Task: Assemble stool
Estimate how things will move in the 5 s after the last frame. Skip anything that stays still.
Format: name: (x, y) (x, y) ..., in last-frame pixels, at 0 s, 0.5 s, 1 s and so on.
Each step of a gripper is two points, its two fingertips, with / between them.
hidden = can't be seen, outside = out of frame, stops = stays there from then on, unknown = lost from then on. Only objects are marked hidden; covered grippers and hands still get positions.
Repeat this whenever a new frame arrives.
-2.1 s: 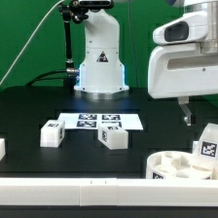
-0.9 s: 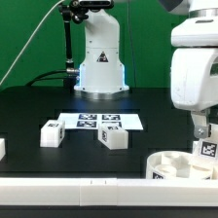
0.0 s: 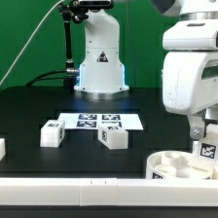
white tagged stool leg: (207, 150) (206, 150) (203, 151) (202, 150) (200, 150) (199, 149) (198, 148) stops
gripper: (200, 136)/(208, 131) (194, 136)/(211, 133) (191, 135)/(214, 134) (189, 134)/(213, 134) (190, 133)/(212, 135) (200, 132)/(216, 135) (205, 132)/(211, 136) (212, 132)/(209, 137) (215, 128)/(208, 137) (213, 124)/(215, 131) (207, 118)/outside

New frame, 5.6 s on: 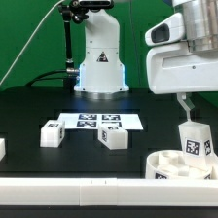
white tagged stool leg: (197, 147) (197, 147) (197, 147) (197, 147) (197, 147) (197, 147) (198, 147) (199, 147) (200, 148) (202, 148) (204, 148)
gripper: (200, 120)/outside (200, 120)/outside (198, 125)/outside (198, 126)/outside (189, 138)/(216, 130) (188, 142)/(215, 134) (194, 140)/(209, 136) (192, 140)/(212, 137) (189, 138)/(213, 139) (192, 137)/(213, 140) (195, 137)/(211, 140)

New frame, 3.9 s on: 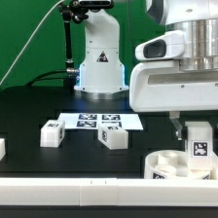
white round stool seat: (177, 170) (178, 170) (179, 170) (176, 169) (175, 167) (175, 159) (170, 156) (168, 161) stops
white tagged stool leg: (199, 147) (201, 148) (204, 148) (203, 149) (204, 150) (204, 149) (198, 146) (193, 144) stops
gripper: (188, 139)/(211, 138) (191, 138)/(213, 140) (194, 137)/(211, 140) (196, 137)/(204, 141) (202, 137)/(198, 141) (213, 137)/(201, 140) (213, 136)/(201, 140) (215, 111)/(198, 118) (204, 113)/(197, 120) (170, 110)/(173, 112) (159, 112)/(170, 114)

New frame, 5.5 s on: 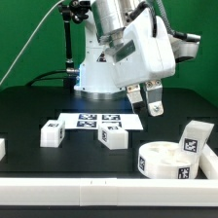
gripper: (140, 113)/(154, 114) (131, 122)/(162, 125) (120, 126)/(158, 126) (112, 130)/(152, 129) (101, 132)/(140, 132) (90, 136)/(126, 137) (98, 136)/(133, 135) (97, 134)/(132, 133) (97, 135)/(131, 134) (97, 138)/(131, 138) (95, 135)/(127, 135)

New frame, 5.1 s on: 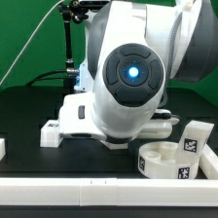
white tagged stool leg: (113, 136) (113, 136) (112, 136) (113, 124) (115, 120) (118, 118) (123, 117) (124, 123) (127, 127) (137, 125) (148, 123)
gripper: (95, 137)/(127, 137) (94, 138)/(126, 138) (102, 140)/(118, 140) (102, 127)/(119, 127) (104, 123)/(121, 123) (111, 114)/(130, 114) (110, 119)/(130, 119) (114, 119)/(135, 119) (121, 118)/(142, 119) (127, 116)/(148, 116) (139, 114)/(160, 115)

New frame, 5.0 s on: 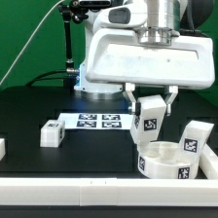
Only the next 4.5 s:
white tagged stool leg: (148, 123) (150, 123) (151, 121) (152, 123) (155, 126) (155, 128) (156, 130) (156, 133) stops
gripper: (139, 114)/(160, 115) (140, 113)/(160, 114) (142, 112)/(161, 113) (146, 114)/(165, 115) (147, 116)/(166, 118) (147, 119)/(166, 120) (148, 122)/(167, 123) (149, 125)/(168, 126) (148, 125)/(168, 126) (142, 122)/(178, 125)

